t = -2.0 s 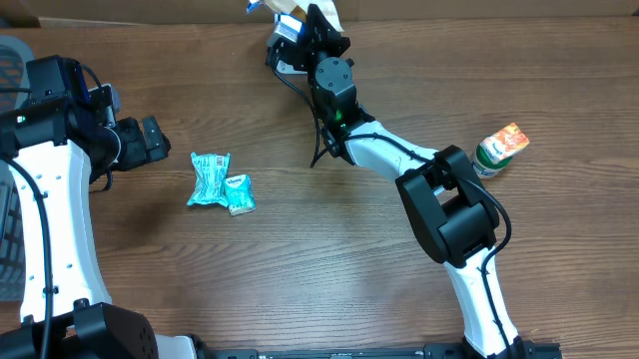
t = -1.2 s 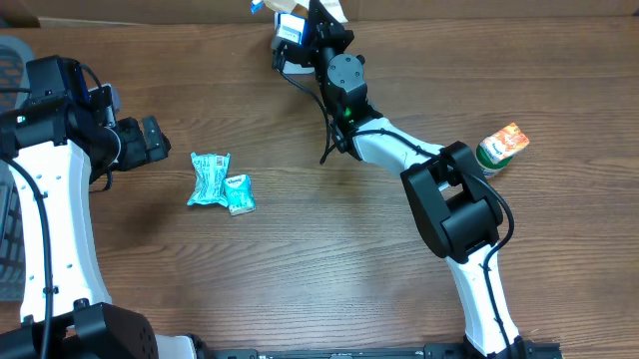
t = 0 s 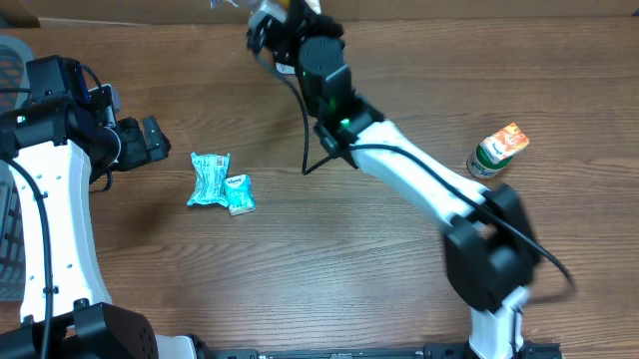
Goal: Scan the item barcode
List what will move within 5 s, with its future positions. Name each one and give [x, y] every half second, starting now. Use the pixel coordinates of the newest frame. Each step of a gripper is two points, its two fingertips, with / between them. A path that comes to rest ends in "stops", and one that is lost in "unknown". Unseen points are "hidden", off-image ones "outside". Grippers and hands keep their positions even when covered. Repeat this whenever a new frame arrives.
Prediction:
beige and brown snack pouch: [268, 0] [314, 40] [444, 86] [471, 108] stops
small teal tissue pack: [240, 194] [240, 194] [240, 194] [240, 194] [240, 194] [240, 194] [240, 194] [240, 194] [241, 192] [261, 189] [293, 185]
orange pack: [505, 142] [505, 142] [506, 142] [510, 147] [512, 153] stops
robot's right gripper: outside [390, 50]/[390, 50] [475, 99]/[475, 99] [505, 116]/[509, 116] [489, 121]/[538, 127] [392, 96]/[426, 103] [281, 150]/[302, 150] [245, 193]/[261, 191] [249, 204]/[254, 204] [273, 197]/[274, 197] [295, 198]/[312, 187]

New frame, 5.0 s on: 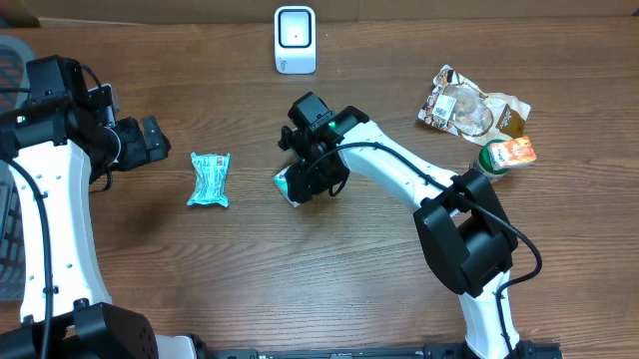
small teal tissue pack: [293, 185] [297, 185] [297, 181] [300, 176] [302, 174] [296, 174] [298, 172] [303, 171] [302, 170] [296, 173] [289, 177]
robot's right gripper: [295, 198]/[312, 187] [279, 201]/[279, 201] [315, 187]/[315, 187] [310, 146]/[318, 145] [338, 159]/[346, 161] [307, 159]/[313, 159] [300, 167]/[316, 165] [307, 167]/[327, 164] [310, 174]/[324, 172] [311, 176]/[318, 176] [301, 184]/[301, 184]

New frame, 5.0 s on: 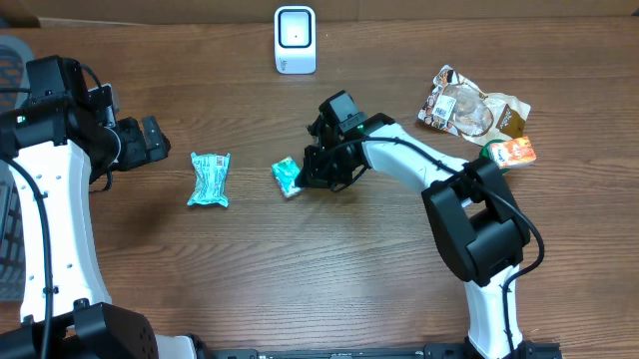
small teal tissue pack: [289, 177] [287, 116] [291, 83] [290, 78] [307, 115] hidden hidden hidden [298, 12] hidden [298, 49]
robot's right gripper: [301, 184]/[301, 184] [303, 121]/[303, 121] [308, 93]/[308, 93] [308, 92]/[308, 92] [310, 128]/[310, 129] [358, 126]/[358, 126] outside [315, 18]/[315, 18] [309, 21]/[309, 21] [299, 30]/[299, 30] [287, 41]/[287, 41]

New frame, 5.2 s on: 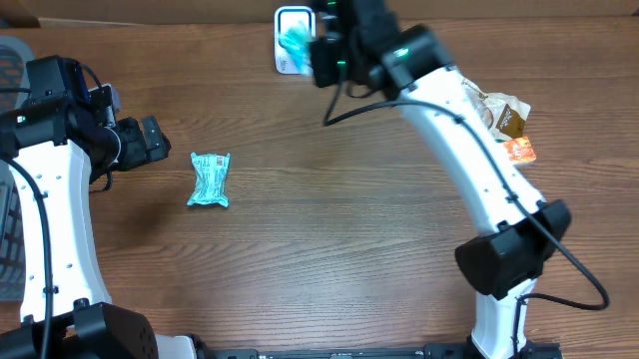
small teal tissue pack: [298, 49] [434, 124] [447, 144] [454, 156] stops
large teal packet: [209, 179] [209, 179] [209, 179] [209, 179] [209, 179] [209, 179] [209, 180] [226, 184] [268, 190] [278, 191] [278, 192]
robot's right gripper: [325, 64]/[326, 64] [443, 133]/[443, 133] [445, 150]/[467, 159] [383, 113]/[423, 128] [261, 131]/[303, 141] [219, 176]/[246, 183] [215, 194]/[230, 199] [231, 200]/[231, 200] [297, 193]/[316, 186] [287, 168]/[292, 167] [261, 219]/[268, 217]

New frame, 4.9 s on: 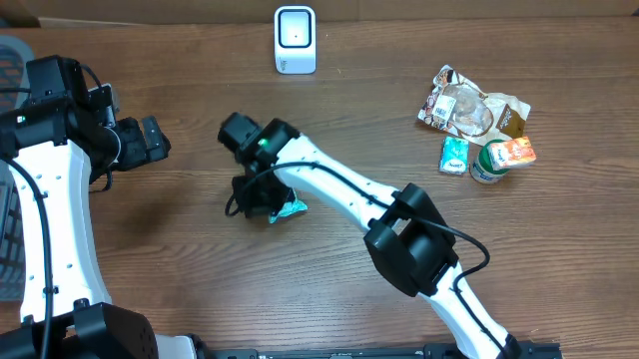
large teal packet: [278, 191] [281, 193] [284, 194] [284, 194] [288, 184] [299, 160] [310, 135] [318, 122] [324, 73] hidden hidden
robot's right gripper: [253, 215]/[260, 213] [306, 201]/[307, 201] [303, 165]/[335, 159] [306, 167]/[332, 158] [284, 181]/[303, 177] [287, 193]/[289, 192] [317, 153]/[318, 153] [337, 118]/[338, 118] [343, 98]/[343, 98] outside outside

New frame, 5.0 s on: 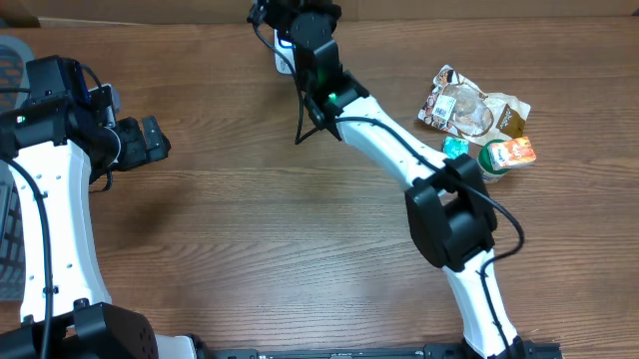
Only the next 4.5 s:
small teal tissue pack: [454, 156] [454, 156] [454, 156] [454, 156] [454, 156] hidden hidden [454, 157] [455, 163] [455, 169]
large teal packet: hidden [303, 14] [304, 12] [306, 10] [308, 8] [300, 45] [322, 76] [433, 91] [442, 113] [450, 135]
robot's right gripper: outside [308, 15]/[308, 15] [305, 20]/[305, 20] [306, 11]/[306, 11] [309, 8]/[309, 8] [305, 29]/[305, 29] [344, 79]/[345, 78] [457, 93]/[461, 93] [444, 111]/[489, 107] [436, 74]/[489, 67]

